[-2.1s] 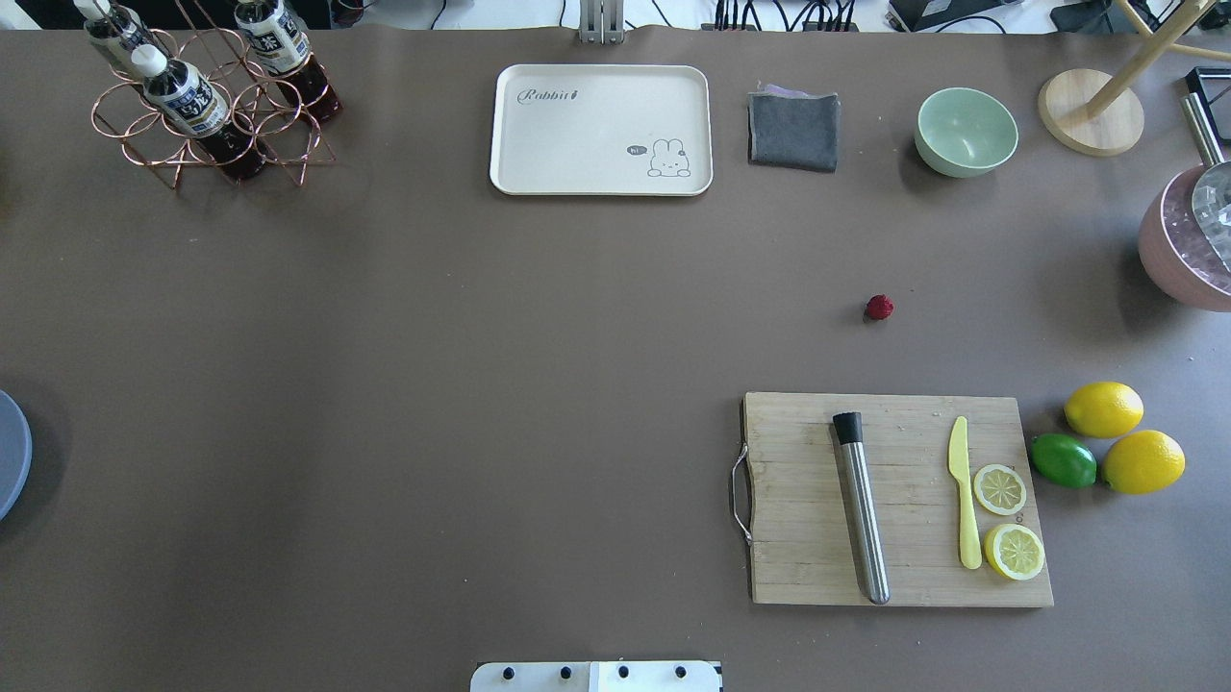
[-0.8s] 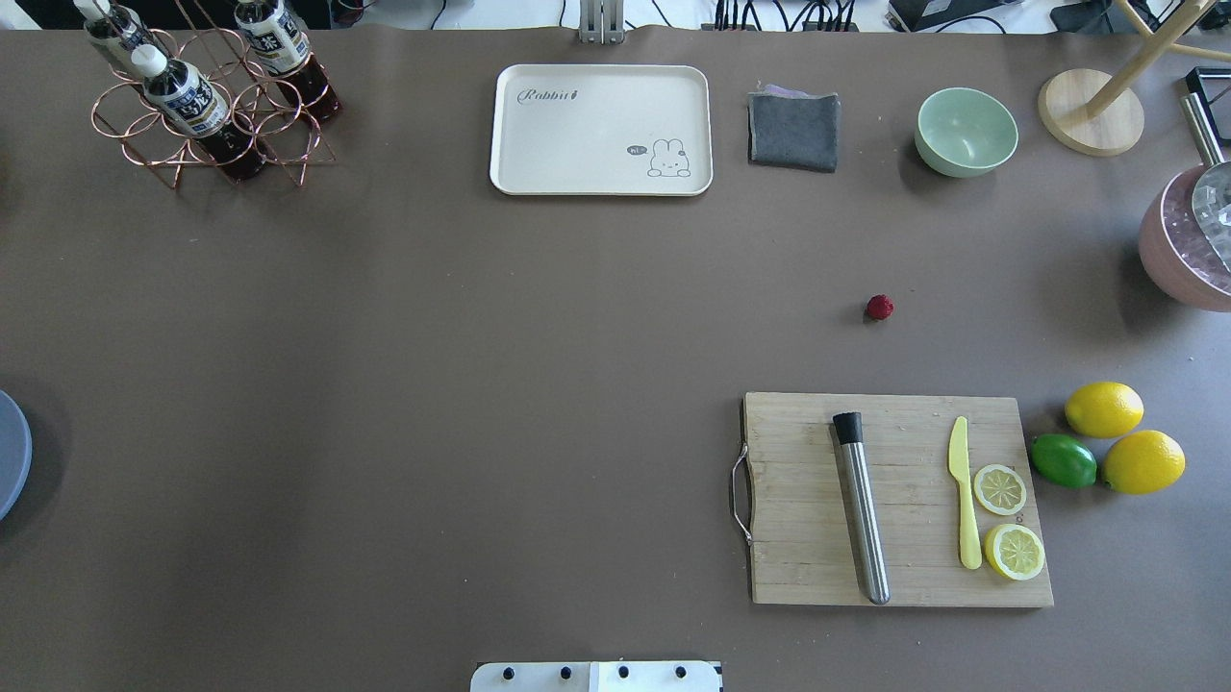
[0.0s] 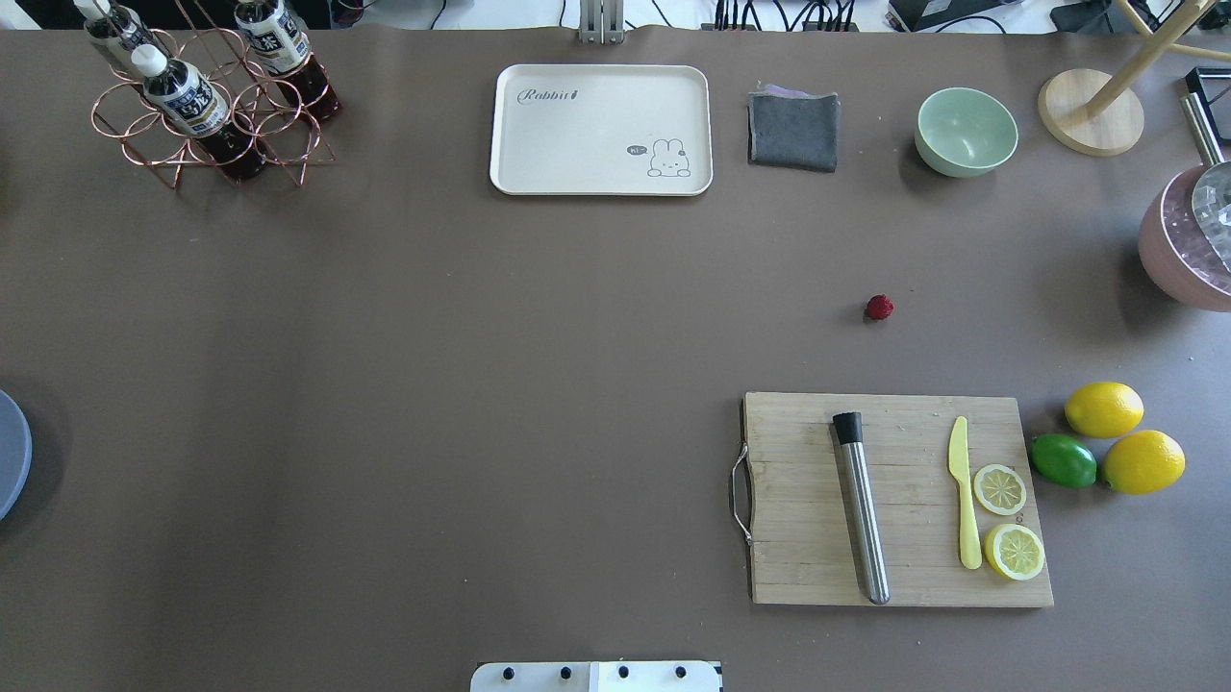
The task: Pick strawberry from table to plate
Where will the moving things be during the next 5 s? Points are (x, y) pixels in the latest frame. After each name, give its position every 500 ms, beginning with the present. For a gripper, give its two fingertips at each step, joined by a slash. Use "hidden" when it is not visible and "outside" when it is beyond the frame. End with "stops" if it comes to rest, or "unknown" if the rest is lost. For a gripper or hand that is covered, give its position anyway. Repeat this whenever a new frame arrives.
blue plate: (0, 457) (0, 457) (0, 457) (0, 457) (0, 457) (0, 457) (0, 457) (22, 411) (45, 360) (135, 285) (358, 245)
left gripper: outside outside outside outside outside outside outside outside outside (51, 282)/(49, 290) (270, 244)/(268, 252)

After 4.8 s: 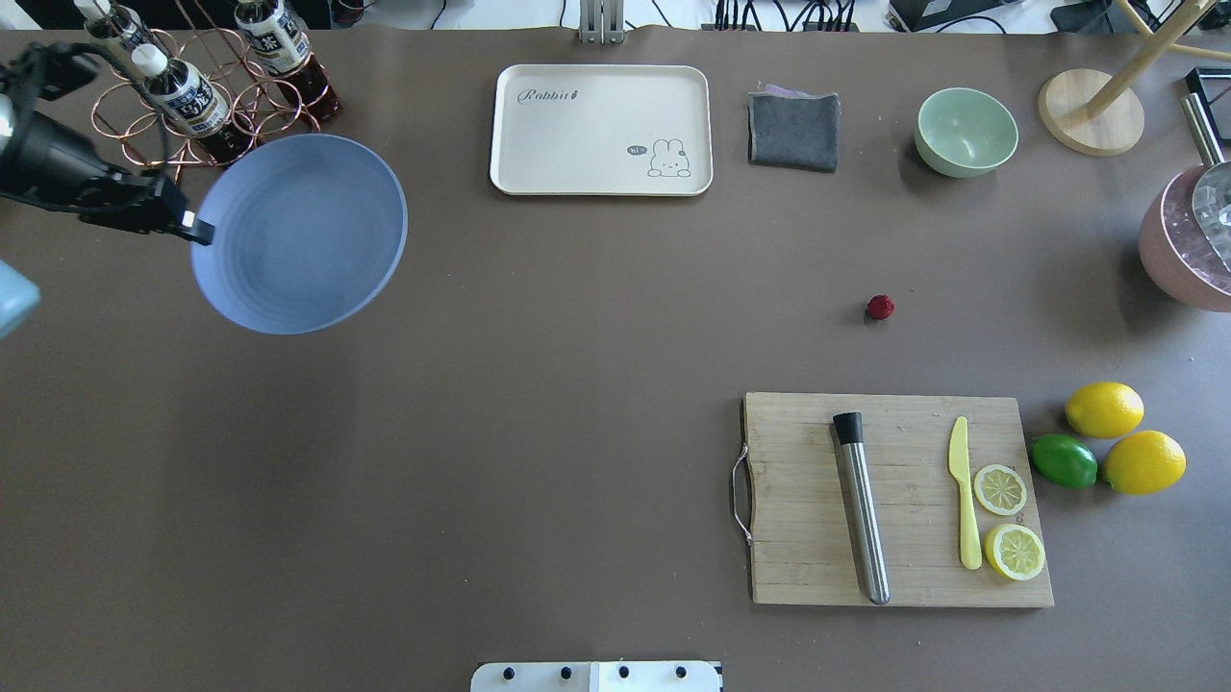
blue plate: (300, 233) (461, 266) (523, 293) (575, 320) (591, 329) stops
red strawberry: (879, 308) (879, 308) (879, 308) (879, 308) (879, 308) (879, 308) (879, 308) (879, 308) (879, 308) (877, 308) (845, 290)
left gripper: (212, 235)/(210, 242) (374, 261)/(372, 268) (434, 270)/(431, 279) (482, 277)/(478, 288) (375, 231)/(372, 241) (239, 208)/(237, 217) outside outside outside outside outside
right gripper: outside outside outside outside outside (1112, 245)/(1180, 234) (960, 253)/(1031, 244) (865, 291)/(931, 284) (848, 312)/(911, 305) (860, 315)/(892, 309) (831, 296)/(859, 292)

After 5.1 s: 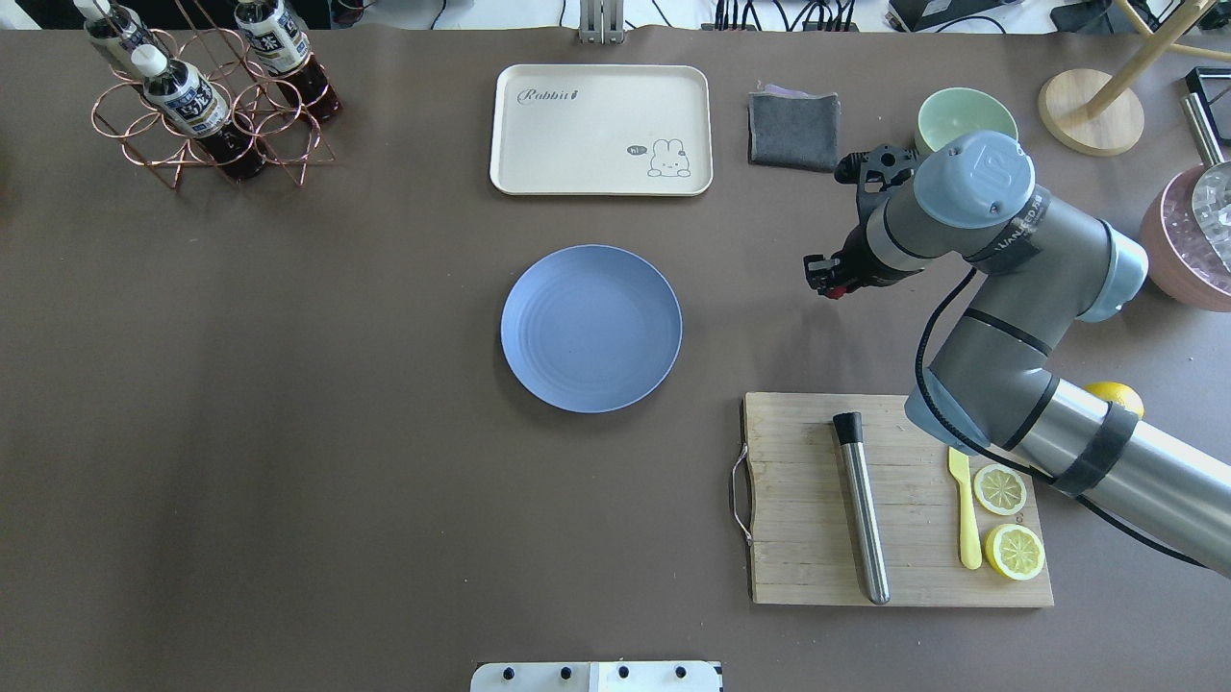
red strawberry: (839, 286) (713, 267) (627, 287) (597, 322) (594, 333) stops
right gripper: (825, 292)/(852, 288) (698, 268)/(728, 271) (611, 285)/(642, 291) (582, 320)/(613, 326) (567, 326)/(620, 334) (569, 308)/(633, 317) (689, 215)/(762, 225) (880, 167)/(955, 165) (1179, 183)/(1229, 173) outside outside

